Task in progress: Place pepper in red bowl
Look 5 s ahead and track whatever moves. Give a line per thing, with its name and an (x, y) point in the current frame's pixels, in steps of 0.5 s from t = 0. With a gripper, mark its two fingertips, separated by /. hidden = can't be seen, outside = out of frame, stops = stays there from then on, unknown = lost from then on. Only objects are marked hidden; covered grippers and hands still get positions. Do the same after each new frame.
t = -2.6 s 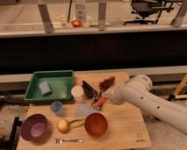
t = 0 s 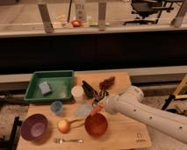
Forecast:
red pepper: (96, 110) (94, 115) (92, 118) (93, 120) (94, 123) (95, 125) (95, 126) (95, 125) (96, 125) stops
robot's right gripper: (101, 106)/(100, 105) (99, 109)/(98, 108) (98, 113)/(97, 112) (99, 117)/(98, 116) (100, 119)/(99, 118) (101, 120)/(99, 118) (104, 124)/(94, 114) (107, 127)/(91, 111) (108, 128)/(91, 113) stops

